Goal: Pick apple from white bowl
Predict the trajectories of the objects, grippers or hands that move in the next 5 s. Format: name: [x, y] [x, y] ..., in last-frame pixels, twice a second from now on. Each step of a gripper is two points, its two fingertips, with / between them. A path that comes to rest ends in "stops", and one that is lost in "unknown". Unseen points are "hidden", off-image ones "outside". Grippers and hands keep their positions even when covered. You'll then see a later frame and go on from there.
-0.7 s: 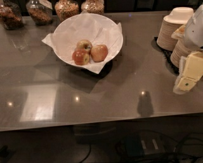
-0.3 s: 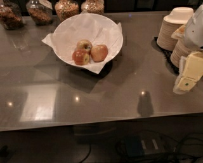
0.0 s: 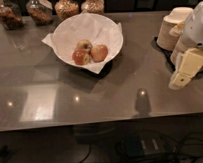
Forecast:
robot gripper with cream fingers: [174, 87]/[170, 32] [153, 71]/[157, 21] [136, 54]/[145, 9] [121, 45]/[130, 3] [111, 40]/[119, 0] [106, 41]/[113, 2] [106, 48]/[110, 9] [104, 48]/[107, 18] [102, 49]/[104, 24] [101, 51]/[102, 28] [99, 54]/[99, 33]

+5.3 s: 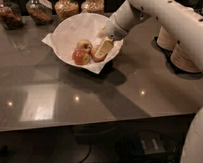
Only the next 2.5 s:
robot gripper with cream fingers: [98, 56]/[98, 36] [98, 58]/[99, 38] [99, 60]/[100, 41] [100, 61]/[100, 44] [98, 61]/[99, 45] [97, 61]/[97, 45]

